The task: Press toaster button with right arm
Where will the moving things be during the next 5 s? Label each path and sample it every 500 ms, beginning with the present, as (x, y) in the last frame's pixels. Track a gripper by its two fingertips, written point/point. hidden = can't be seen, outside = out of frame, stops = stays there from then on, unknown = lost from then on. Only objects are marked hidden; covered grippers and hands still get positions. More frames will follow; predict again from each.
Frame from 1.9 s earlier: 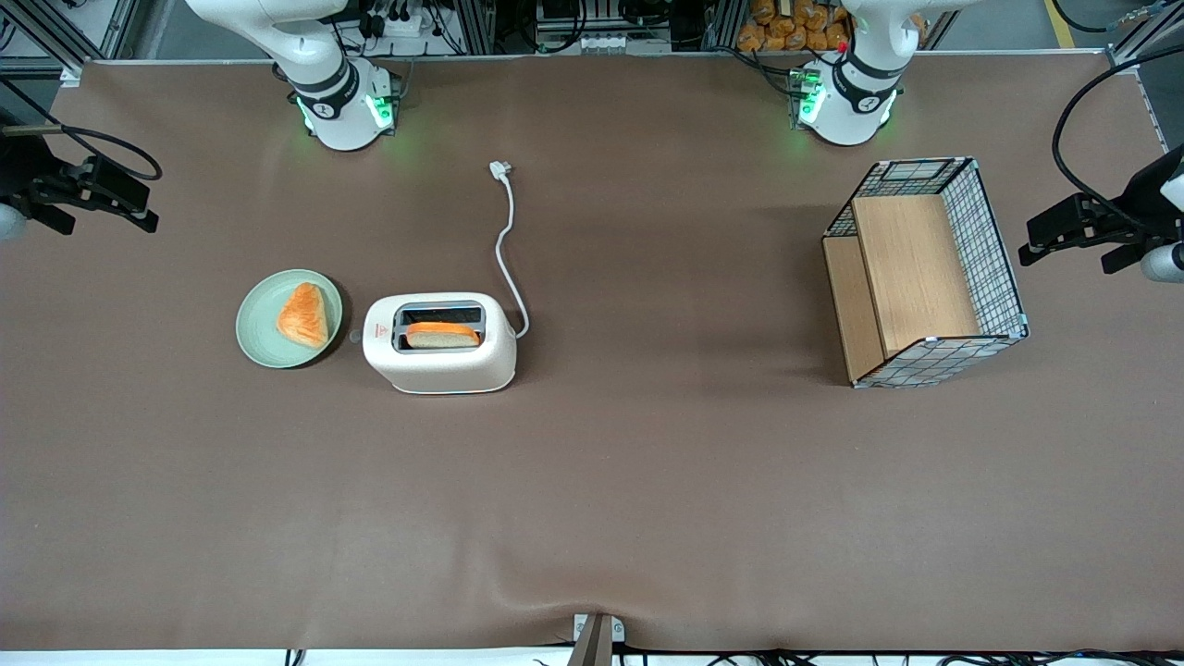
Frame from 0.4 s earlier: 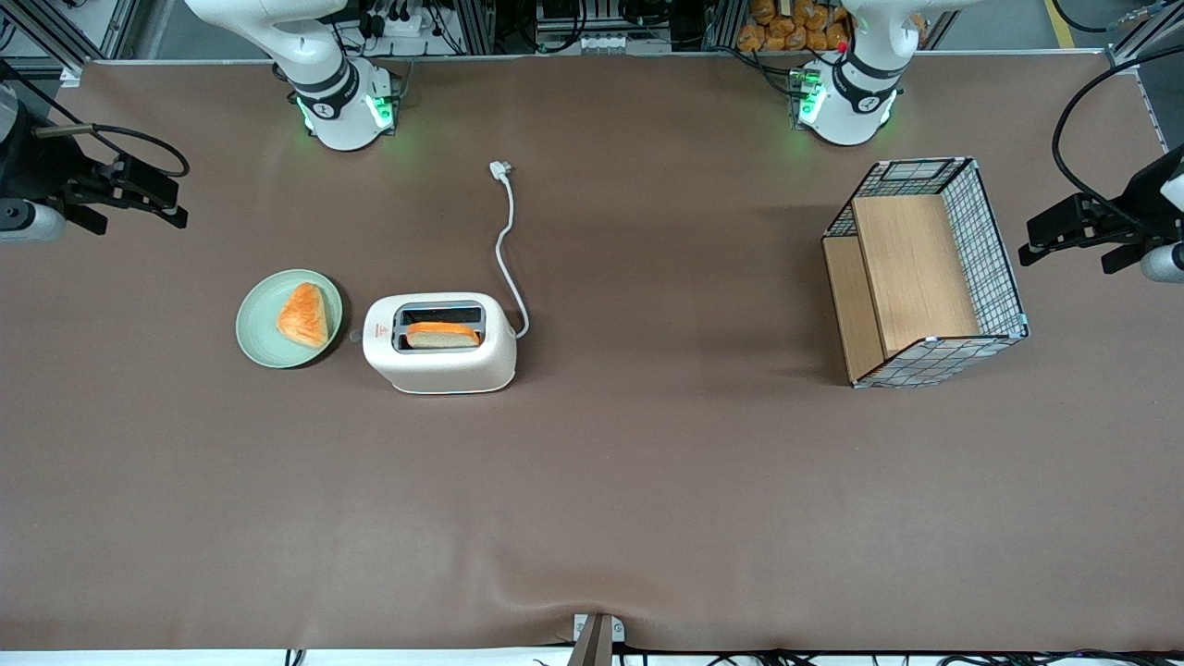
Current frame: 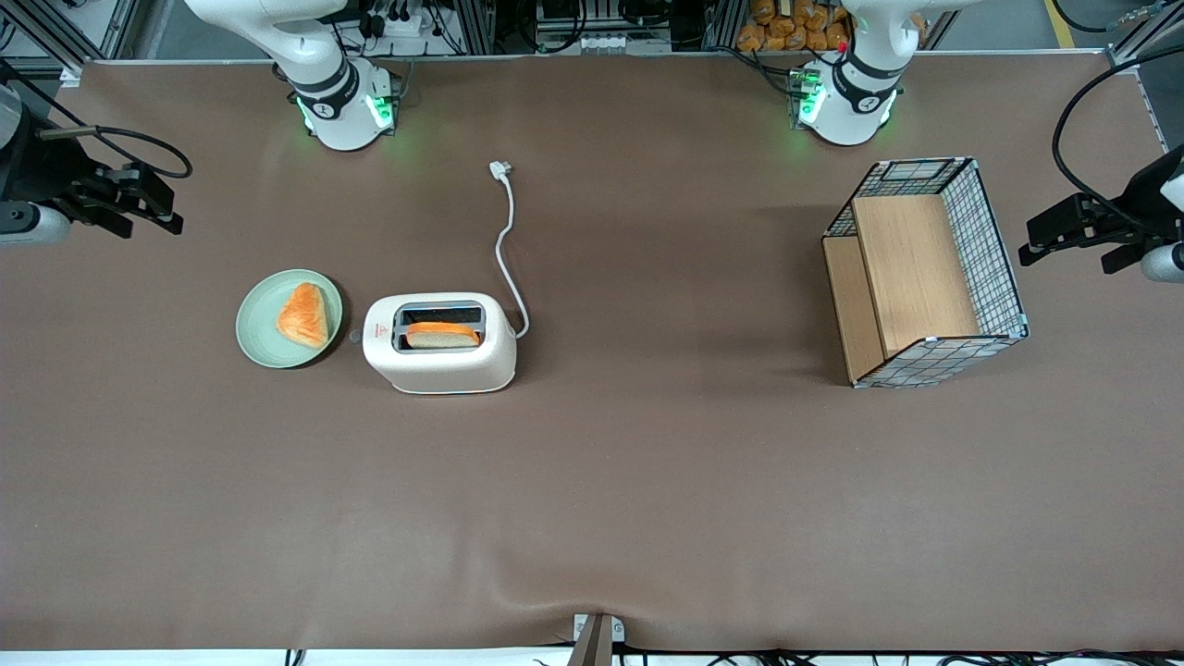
gripper: (133, 231)/(181, 227) (188, 234)/(190, 234) (217, 247)/(217, 247) (250, 275)/(251, 274) (280, 290)/(281, 290) (303, 305)/(304, 305) (323, 315)/(323, 315) (326, 326)/(326, 326) (332, 331)/(332, 331) (342, 332)/(342, 332) (353, 336)/(353, 336)

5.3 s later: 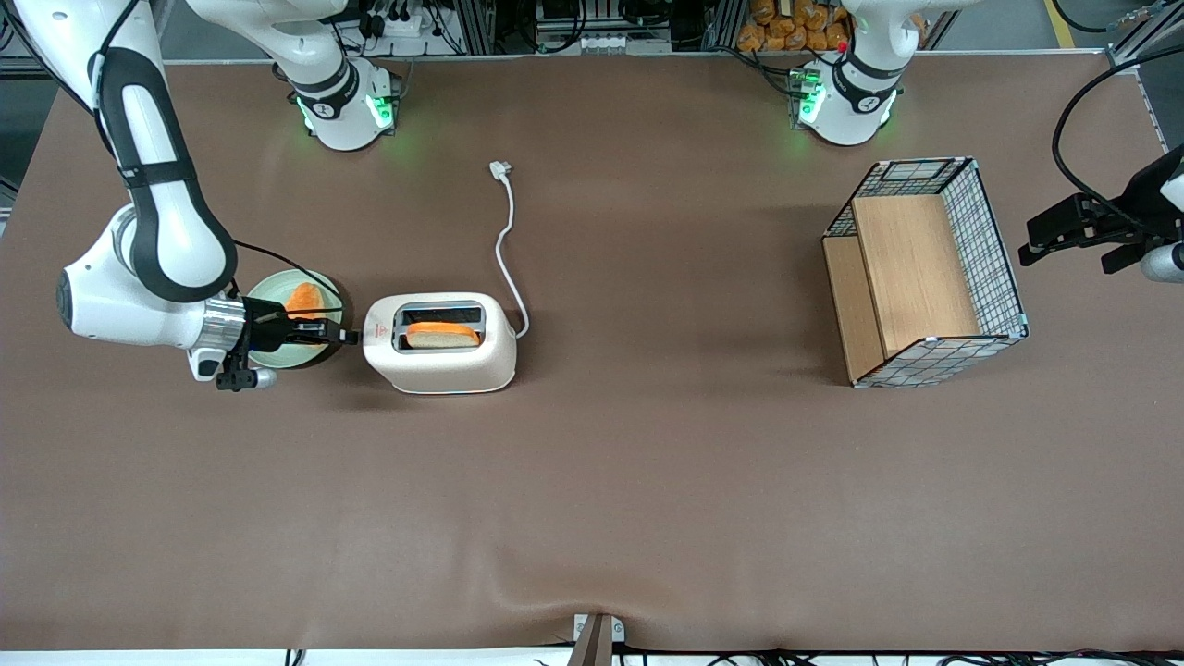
gripper: (356, 338)/(356, 338) (360, 340)/(360, 340) (366, 344)/(366, 344) (369, 347)/(369, 347) (369, 347)/(369, 347) (369, 347)/(369, 347) (369, 347)/(370, 347) (369, 344)/(369, 344) (345, 333)/(345, 333) (289, 312)/(289, 312) (215, 282)/(219, 282)

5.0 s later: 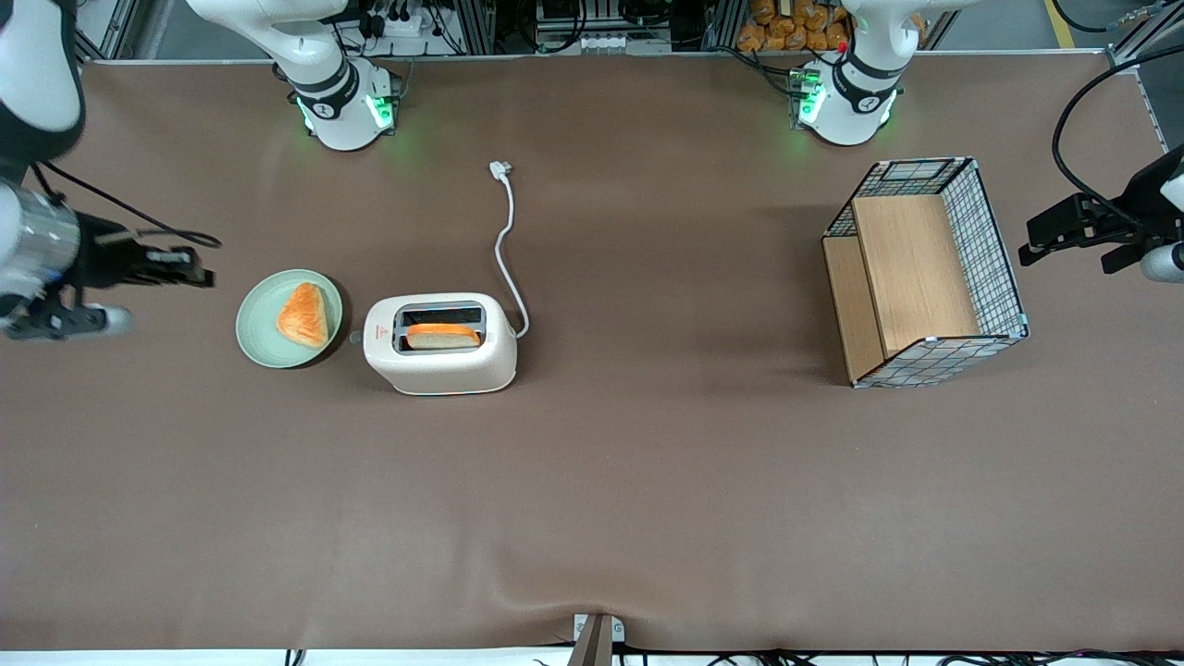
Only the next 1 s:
gripper: (213, 281)/(216, 281) (122, 240)/(165, 236) (69, 210)/(143, 205)

